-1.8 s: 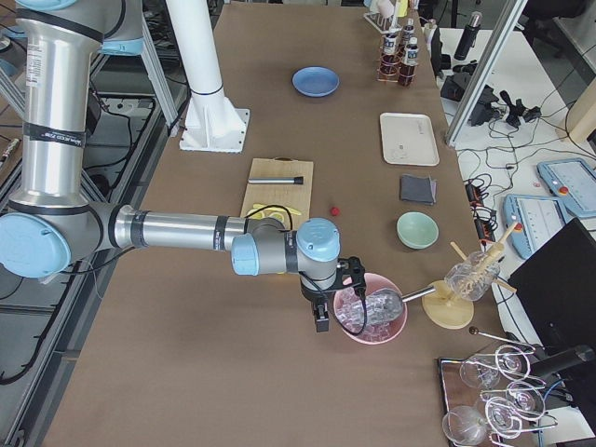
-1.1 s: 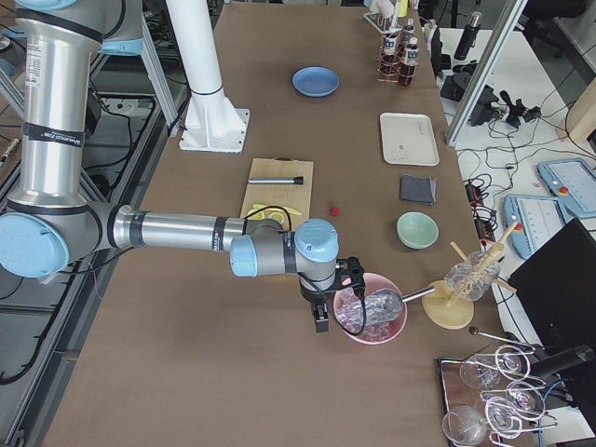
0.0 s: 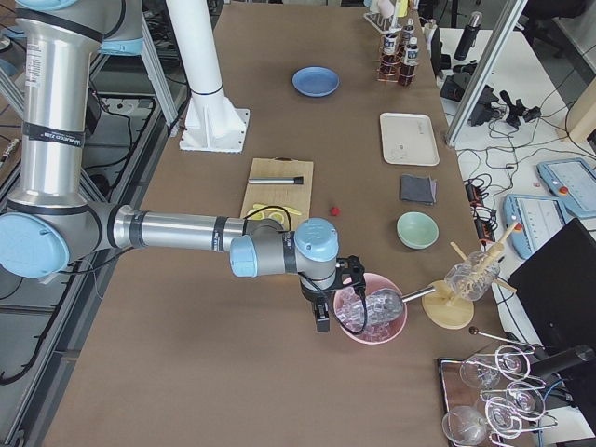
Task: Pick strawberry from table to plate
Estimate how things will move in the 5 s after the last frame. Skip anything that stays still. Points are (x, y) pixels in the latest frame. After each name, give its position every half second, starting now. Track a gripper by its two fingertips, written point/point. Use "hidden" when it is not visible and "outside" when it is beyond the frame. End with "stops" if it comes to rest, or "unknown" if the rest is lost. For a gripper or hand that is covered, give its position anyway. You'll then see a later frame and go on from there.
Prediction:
blue plate: (316, 81) (316, 81) (316, 81) (316, 81) (316, 81) (316, 82) (317, 84) (317, 86) (321, 92) (331, 109) (337, 121)
robot's left gripper: outside/(336, 1) outside (347, 1)/(341, 6) (340, 22)/(335, 28) (329, 49)/(325, 53) (321, 65)/(317, 70) (319, 73)/(317, 76) (320, 77)/(319, 79) (326, 83)/(326, 84) (340, 102)/(340, 103) (337, 113)/(337, 114)
robot's right gripper: (315, 294)/(321, 326) (316, 294)/(322, 325) (317, 291)/(324, 322) (320, 285)/(324, 317) (327, 271)/(328, 302) (327, 268)/(328, 298) stops

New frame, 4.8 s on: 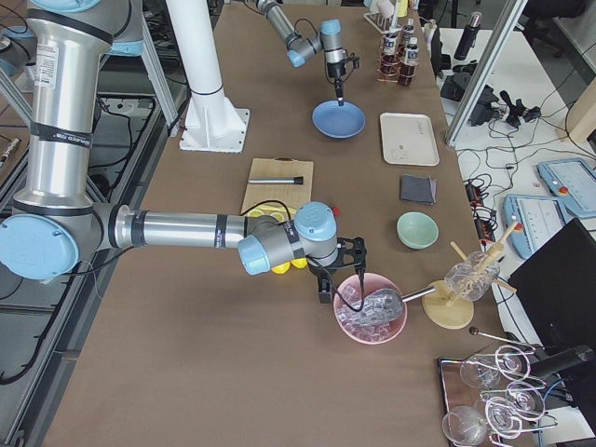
blue plate: (338, 119) (335, 123) (332, 127) stops
robot's left gripper: (340, 110)/(340, 110) (334, 117)/(334, 118) (340, 101)/(338, 106) (349, 58)/(344, 63) (357, 20)/(349, 26) (349, 2)/(342, 8) (345, 2)/(339, 8) stops
robot's right gripper: (327, 267)/(328, 297) (327, 267)/(328, 297) (327, 266)/(328, 295) (326, 265)/(328, 294) (326, 265)/(328, 294) (331, 259)/(331, 287) (344, 228)/(341, 251) (348, 200)/(344, 220) (346, 198)/(342, 217) (344, 201)/(340, 219) (342, 203)/(338, 220)

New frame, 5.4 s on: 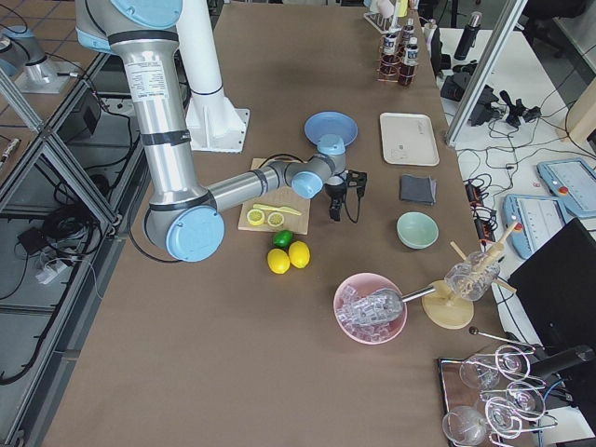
red strawberry: hidden hidden hidden hidden (337, 149) (333, 141) (329, 133) (328, 132) hidden hidden hidden
robot's right gripper: (341, 204)/(337, 220) (338, 204)/(336, 216) (336, 196)/(335, 202) (343, 171)/(340, 177) (341, 144)/(337, 149) (338, 129)/(333, 133) (331, 130)/(327, 134) (330, 131)/(326, 135) (335, 128)/(326, 137) (349, 131)/(338, 144) (368, 163)/(362, 179)

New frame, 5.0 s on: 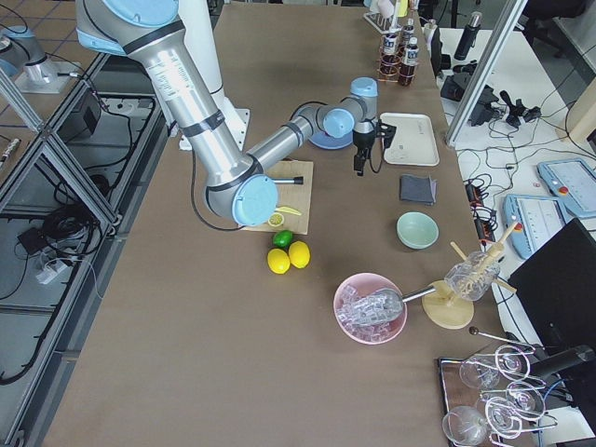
robot's right gripper: (366, 159)/(359, 174) (372, 214)/(373, 235) (349, 276)/(356, 305) (330, 306)/(336, 340) (321, 316)/(325, 350) stops

